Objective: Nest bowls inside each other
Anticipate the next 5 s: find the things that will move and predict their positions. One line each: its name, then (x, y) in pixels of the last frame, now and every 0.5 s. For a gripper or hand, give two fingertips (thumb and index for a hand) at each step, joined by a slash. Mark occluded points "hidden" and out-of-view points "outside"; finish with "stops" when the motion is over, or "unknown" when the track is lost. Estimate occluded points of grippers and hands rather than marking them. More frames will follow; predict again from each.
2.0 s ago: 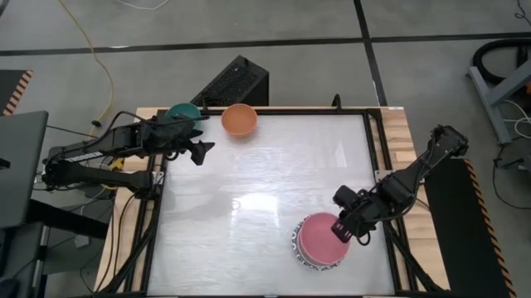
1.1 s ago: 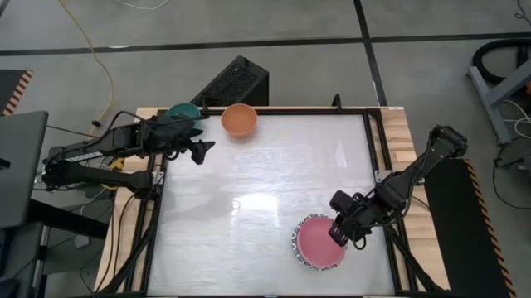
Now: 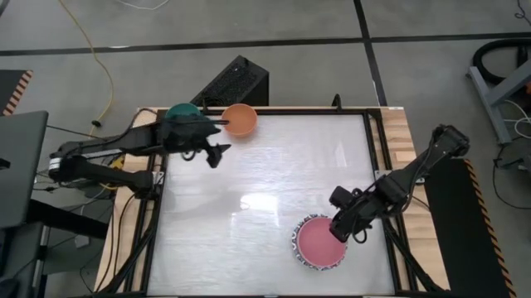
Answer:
orange bowl: (239, 120) (239, 120) (239, 120) (231, 120) (242, 121) (266, 129) (266, 125) (269, 129) (273, 131) (271, 133) (280, 147)
robot's left gripper: (221, 131)/(230, 145) (242, 132)/(249, 147) (237, 131)/(242, 145) (235, 139)/(235, 139) (241, 137)/(241, 137) (262, 141)/(262, 141) (260, 136)/(260, 136) (263, 141)/(263, 141) (269, 138)/(267, 144) (259, 133)/(262, 148) (251, 130)/(259, 147)
robot's right gripper: (330, 228)/(337, 218) (328, 216)/(334, 207) (326, 215)/(332, 207) (319, 189)/(327, 183) (314, 151)/(325, 146) (285, 123)/(292, 116) (279, 123)/(286, 116) (286, 124)/(286, 123) (287, 125)/(287, 125) (286, 126)/(286, 126) (293, 136)/(293, 136)

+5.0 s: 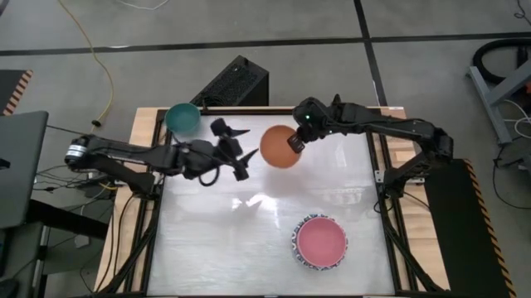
orange bowl: (280, 147) (307, 195) (324, 226) (324, 232) (324, 238) stops
teal bowl: (183, 119) (183, 119) (183, 119) (183, 119) (183, 119) (183, 119) (183, 119) (183, 119) (183, 119) (191, 121) (212, 115)
robot's left gripper: (251, 130)/(259, 147) (213, 115)/(224, 130) (208, 119)/(219, 133) (211, 121)/(222, 134) (212, 118)/(222, 131) (211, 121)/(221, 134) (198, 121)/(210, 131) (195, 122)/(205, 130) (198, 130)/(206, 137) (206, 136)/(206, 136) (219, 133)/(219, 133)
robot's right gripper: (293, 136)/(293, 136) (317, 173)/(317, 173) (335, 215)/(335, 215) (338, 219)/(338, 219) (337, 222)/(337, 222) (333, 225)/(338, 218) (334, 204)/(338, 197) (330, 202)/(335, 195) (328, 202)/(333, 195) (328, 195)/(333, 188) (321, 156)/(330, 150)

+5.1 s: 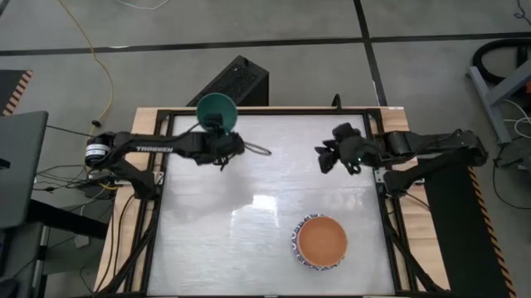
teal bowl: (217, 113) (235, 113) (253, 113) (256, 111) (261, 116) (277, 135) (299, 161) (321, 200) (332, 225) (333, 234) (330, 242)
robot's left gripper: (223, 132)/(223, 132) (239, 127)/(239, 127) (247, 125)/(247, 125) (251, 121)/(251, 121) (254, 127)/(254, 127) (267, 141)/(266, 145) (250, 128)/(256, 139) (202, 111)/(210, 121) (204, 120)/(211, 128) stops
robot's right gripper: (316, 150)/(324, 145) (283, 146)/(290, 138) (279, 112)/(287, 103) (268, 111)/(277, 102) (277, 112)/(282, 108) (284, 118)/(284, 118) (299, 132)/(299, 132) (336, 181)/(336, 181) (340, 213)/(340, 212) (346, 217)/(346, 216) (338, 226)/(338, 226)

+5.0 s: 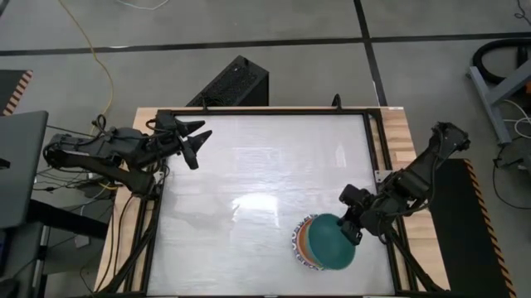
robot's left gripper: (205, 121)/(211, 130) (205, 120)/(211, 129) (205, 122)/(211, 130) (204, 121)/(210, 129) (202, 124)/(206, 131) (197, 128)/(199, 136) (180, 127)/(179, 136) (193, 147)/(191, 153) (202, 157)/(200, 162) (205, 159)/(206, 164) (208, 164)/(208, 171)
robot's right gripper: (338, 226)/(338, 226) (338, 224)/(338, 224) (335, 224)/(336, 224) (330, 228)/(334, 221) (329, 186)/(331, 180) (362, 148)/(359, 137) (389, 137)/(383, 126) (377, 144)/(374, 133) (359, 155)/(356, 146) (343, 172)/(340, 161) (337, 172)/(336, 162)

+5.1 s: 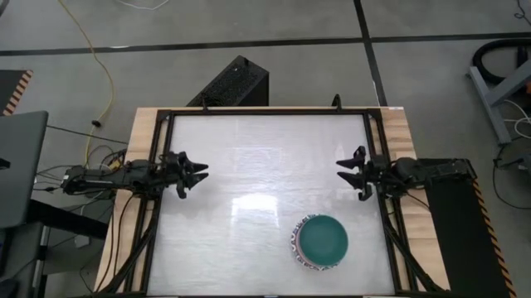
human hand: outside outside (301, 262)/(307, 254) (302, 265)/(308, 257) (303, 270)/(309, 263) (290, 285)/(297, 277) outside outside outside outside outside

